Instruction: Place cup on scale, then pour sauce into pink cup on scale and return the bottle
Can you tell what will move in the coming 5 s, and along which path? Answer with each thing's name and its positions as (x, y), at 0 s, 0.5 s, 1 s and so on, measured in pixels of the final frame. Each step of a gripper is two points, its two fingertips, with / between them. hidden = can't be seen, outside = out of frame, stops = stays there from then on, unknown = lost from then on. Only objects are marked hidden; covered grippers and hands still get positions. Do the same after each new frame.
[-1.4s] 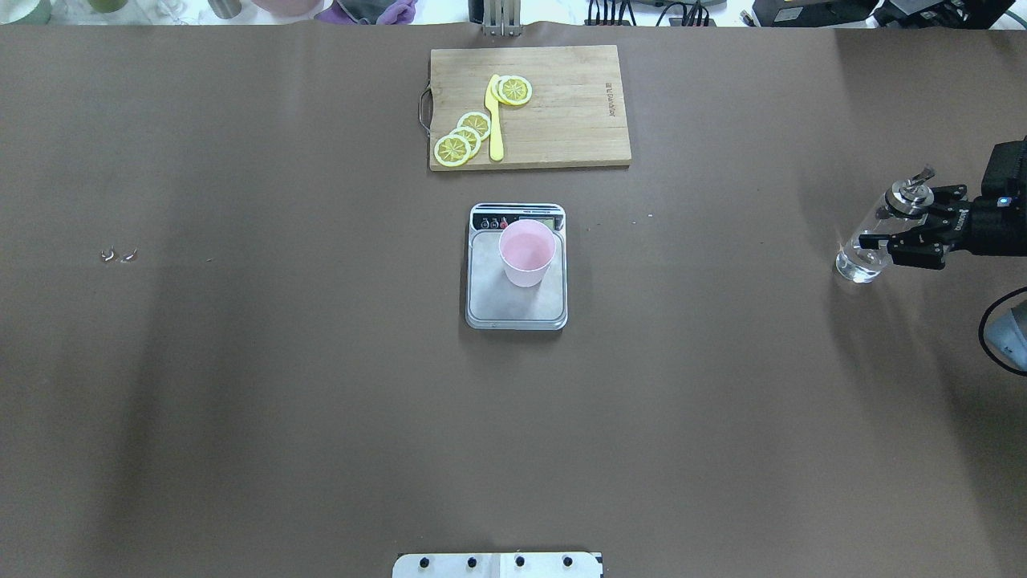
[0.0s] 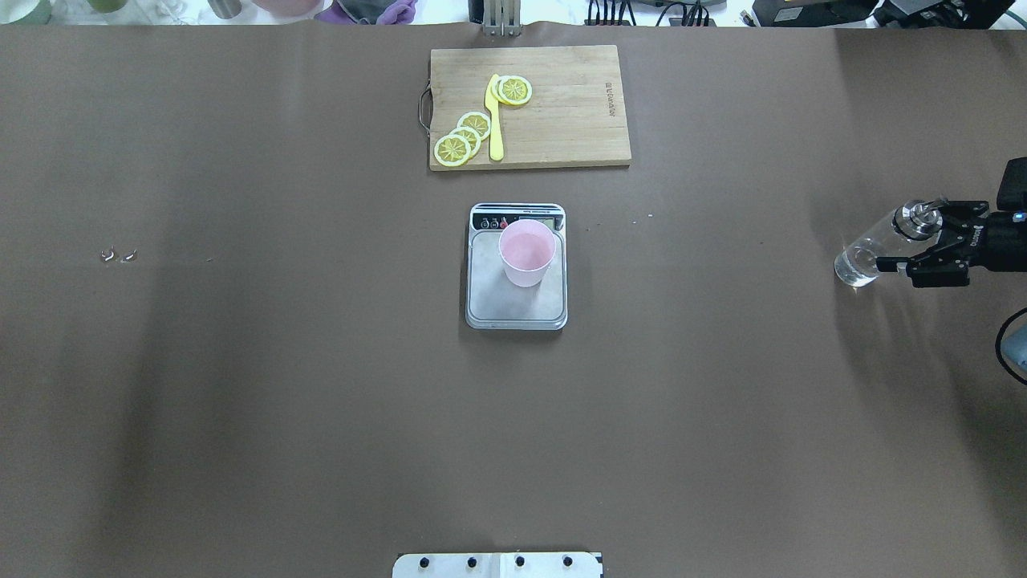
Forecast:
robot's right gripper: (876, 263)/(894, 225) (889, 277)/(905, 239) (925, 293)/(939, 256) (983, 286)/(996, 253) outside outside outside outside outside outside outside

